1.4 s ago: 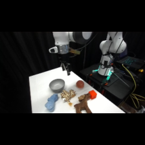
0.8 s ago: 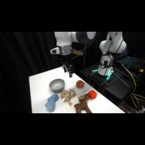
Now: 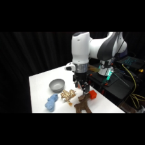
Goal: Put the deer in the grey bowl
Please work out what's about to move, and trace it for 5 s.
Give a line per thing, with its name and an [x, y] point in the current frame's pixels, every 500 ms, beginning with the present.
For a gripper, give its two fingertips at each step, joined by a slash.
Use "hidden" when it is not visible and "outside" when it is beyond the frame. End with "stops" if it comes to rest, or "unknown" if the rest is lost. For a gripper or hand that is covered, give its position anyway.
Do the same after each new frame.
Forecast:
brown plush deer: [83, 104] [83, 104] [83, 104] [84, 105] [84, 103] [77, 90] [70, 77] [63, 77] [58, 77] [59, 79] [59, 82]
robot gripper: [79, 89]/[86, 95] [80, 95]/[87, 102] [82, 102]/[87, 109] [83, 105]/[87, 109] [84, 104]/[86, 106] [77, 89]/[79, 92] [71, 75]/[72, 77] [63, 74]/[64, 76] [58, 74]/[59, 76] [56, 74]/[58, 77] [54, 75]/[56, 78]

